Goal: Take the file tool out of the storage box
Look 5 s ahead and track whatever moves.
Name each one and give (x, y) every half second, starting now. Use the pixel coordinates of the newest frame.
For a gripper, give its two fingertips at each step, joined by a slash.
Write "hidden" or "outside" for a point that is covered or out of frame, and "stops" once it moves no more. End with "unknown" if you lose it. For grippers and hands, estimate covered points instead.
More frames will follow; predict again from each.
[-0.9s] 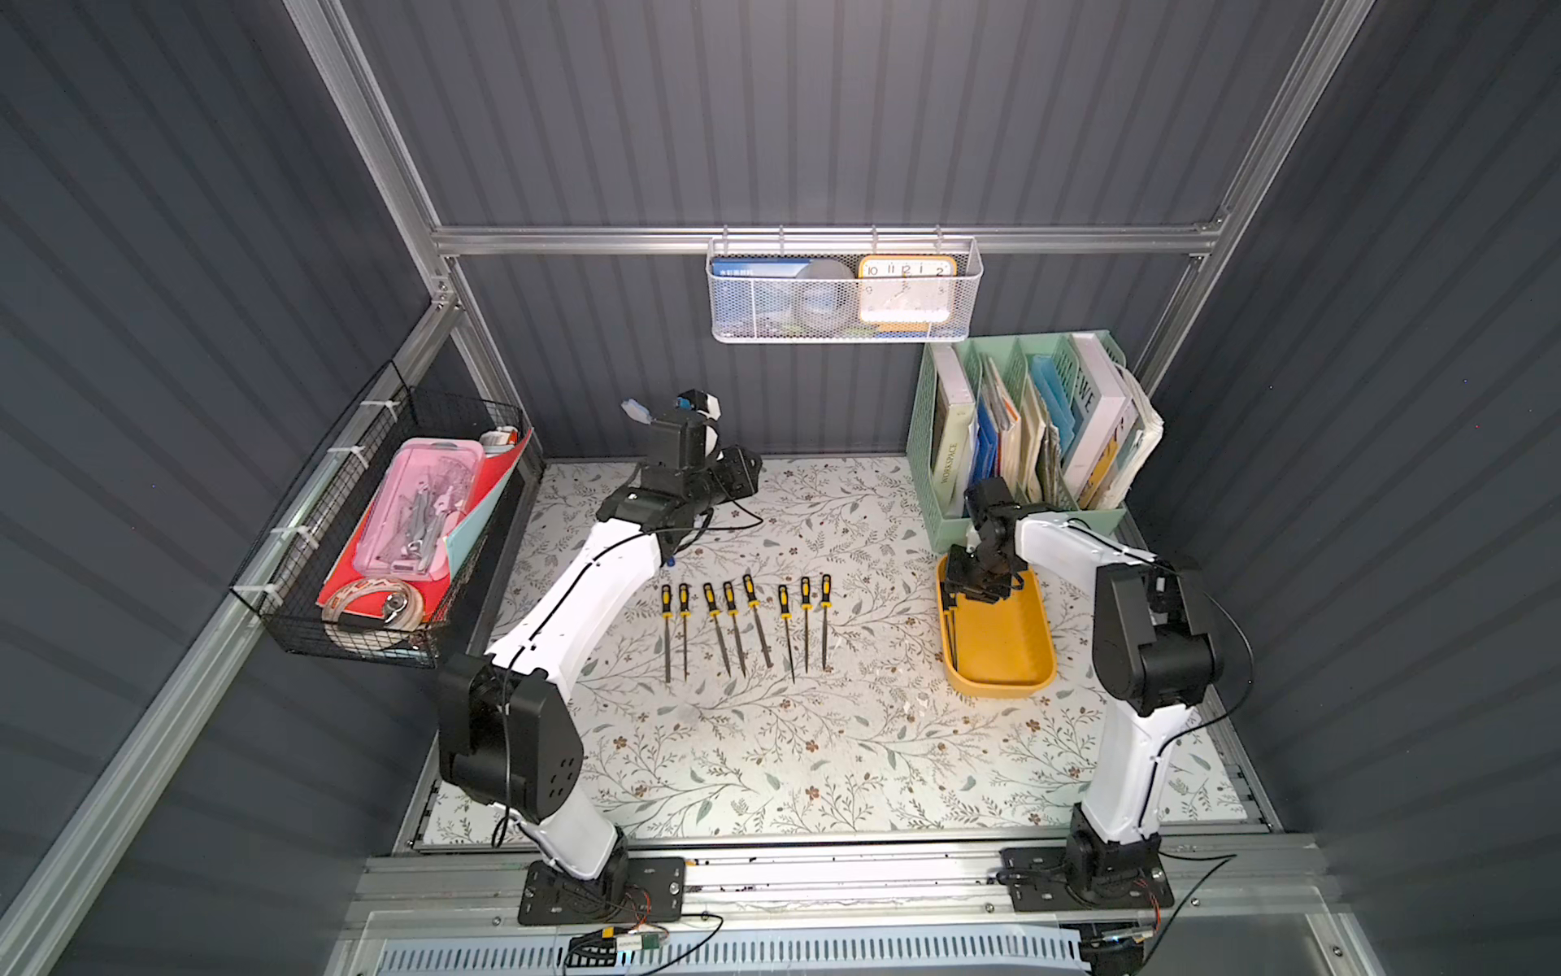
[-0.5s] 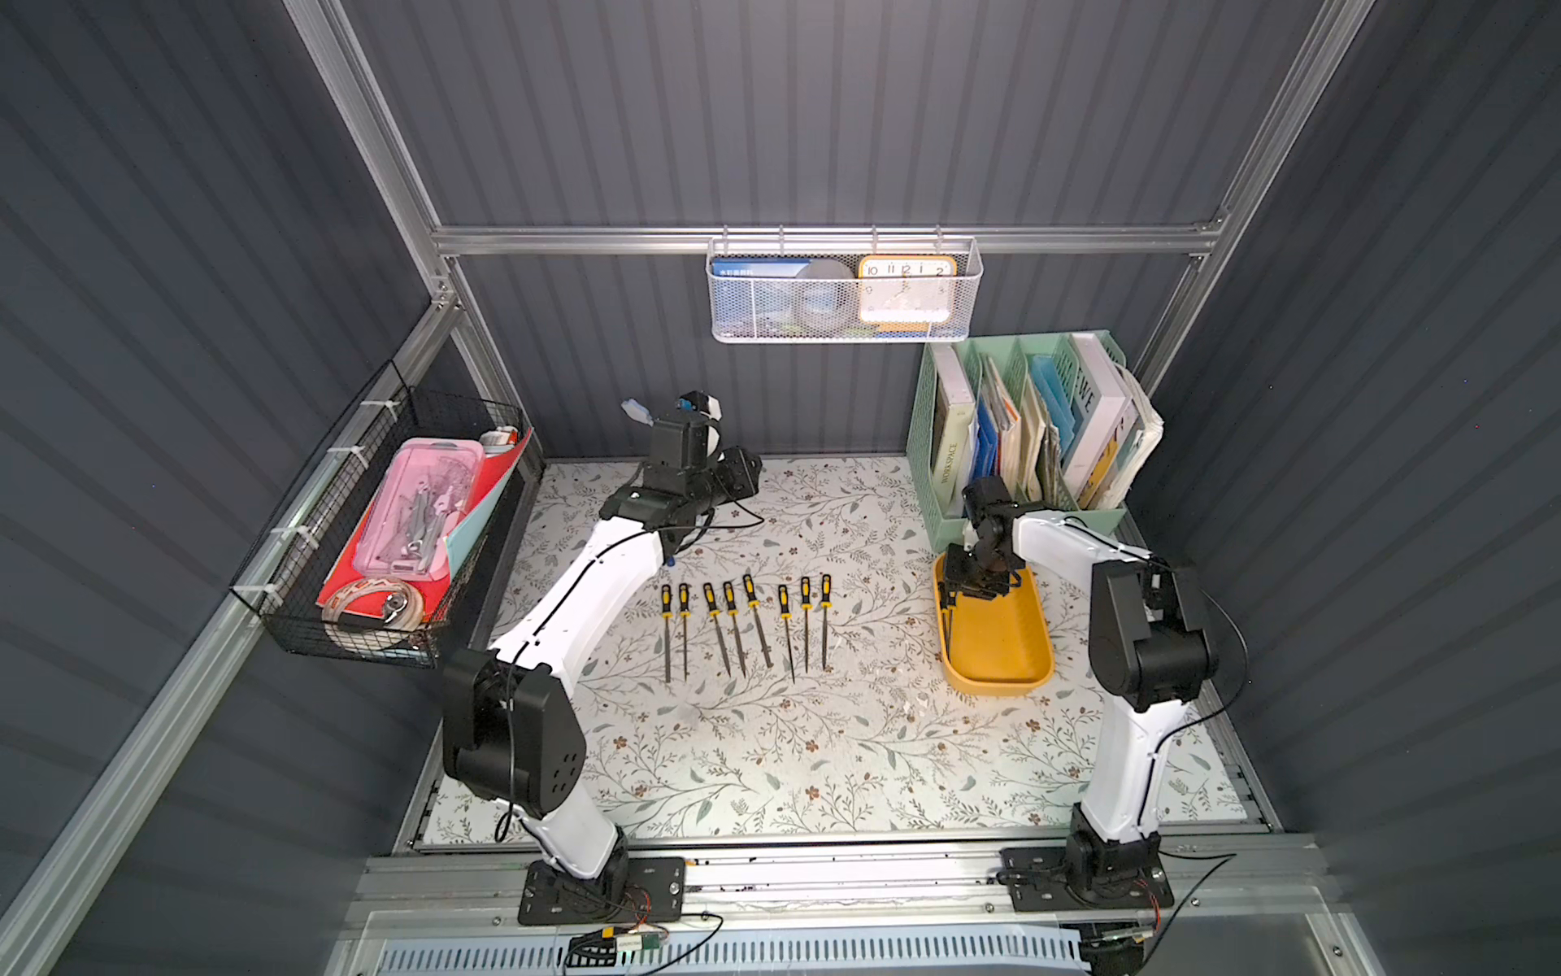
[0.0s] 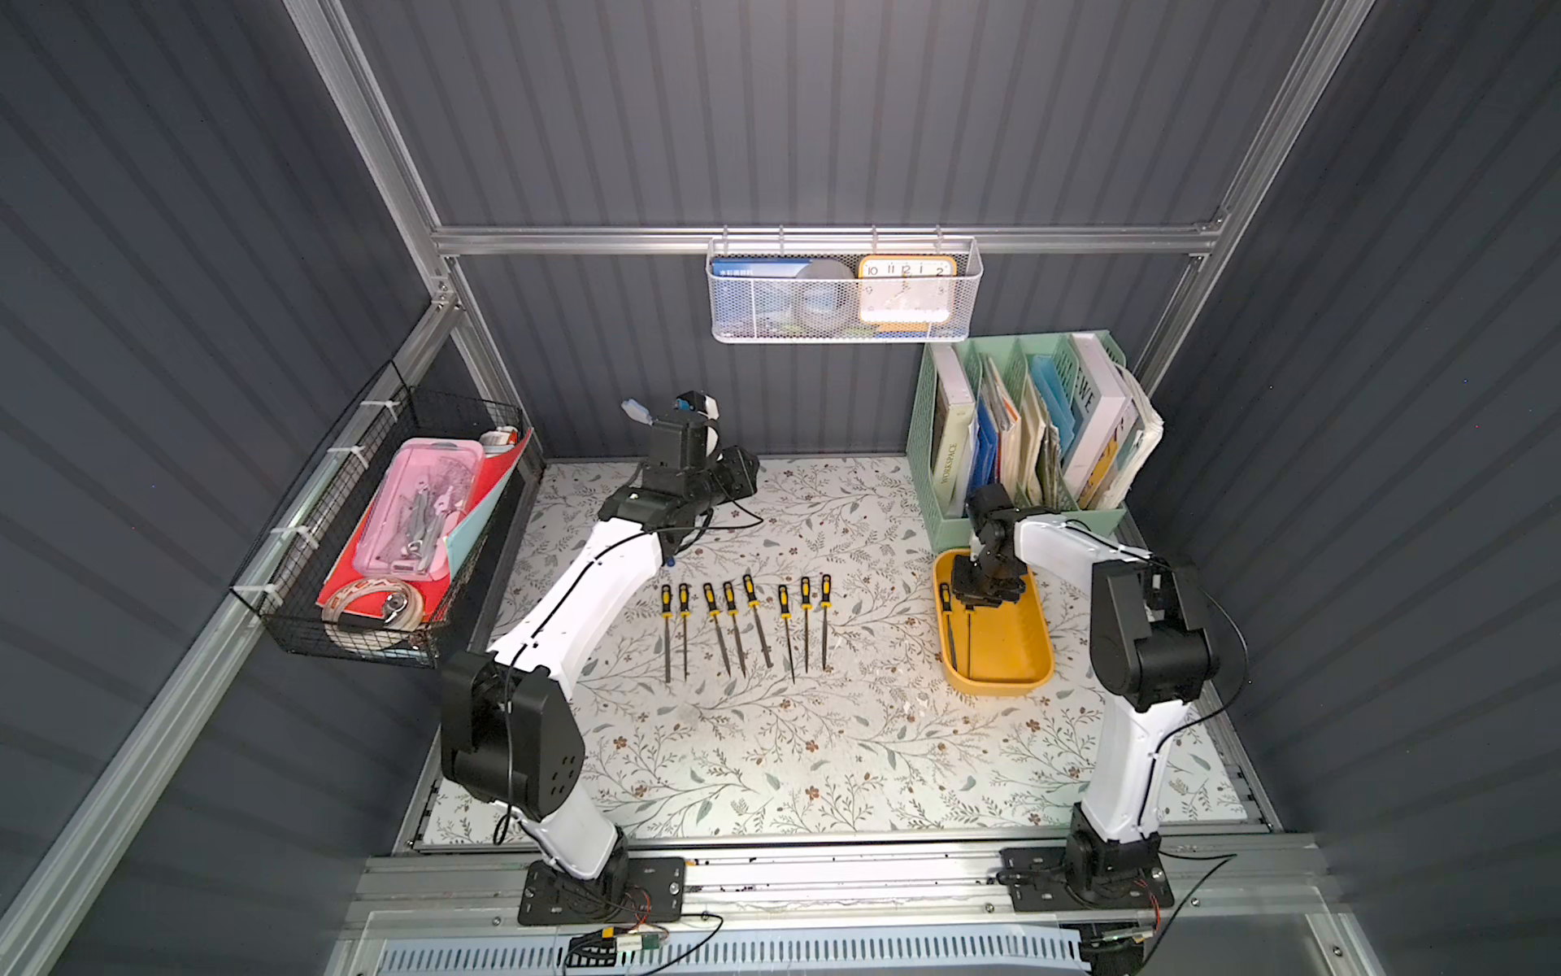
file with black and yellow handle: (968, 630) (951, 578) (862, 600) (854, 617) stops
file with black and yellow handle: (949, 625) (949, 625) (949, 625) (949, 625) (949, 625) (949, 625) (949, 625) (949, 625) (963, 620) (898, 614) (882, 620)
robot's right gripper: (965, 601)/(972, 602) (938, 546)/(945, 547) (850, 576)/(857, 576) (846, 599)/(852, 599) (844, 589)/(865, 589) (957, 550)/(981, 556) (939, 591)/(961, 596) (943, 601)/(960, 603) (959, 581)/(966, 582) (882, 562)/(889, 562) (875, 592)/(882, 592)

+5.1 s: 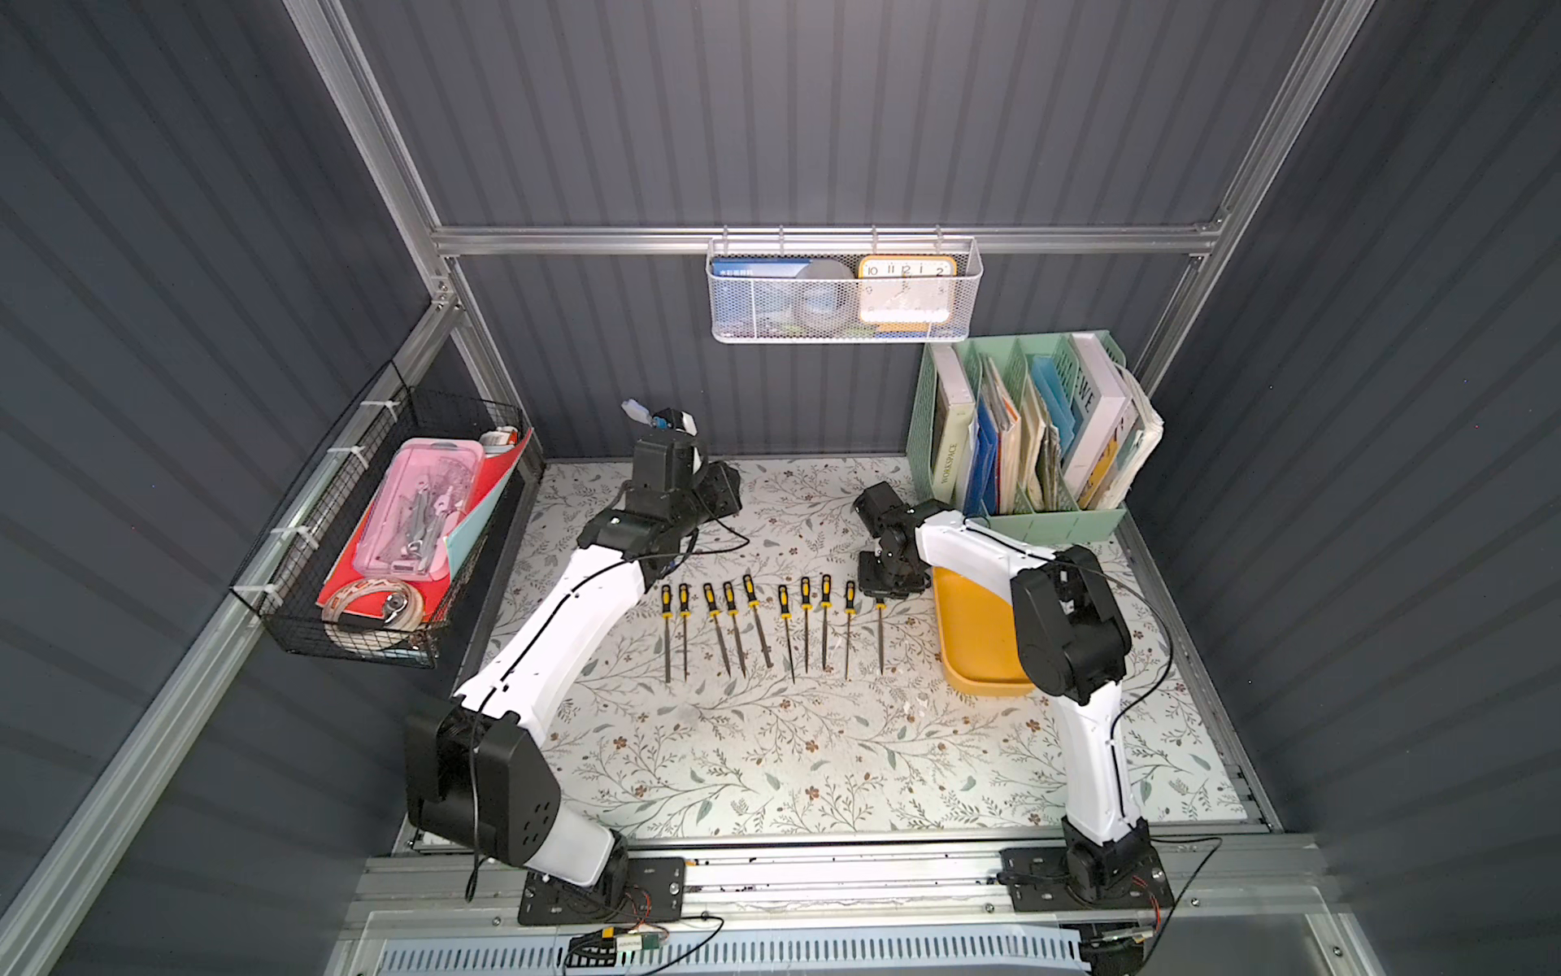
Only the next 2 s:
robot's left gripper: (717, 481)/(735, 475) (691, 482)/(740, 465) (600, 520)/(662, 502) (582, 555)/(640, 537) (580, 550)/(639, 539)
robot's right gripper: (875, 592)/(882, 592) (867, 583)/(891, 583) (943, 531)/(1007, 532) (1011, 604)/(1073, 609) (1006, 587)/(1065, 593)

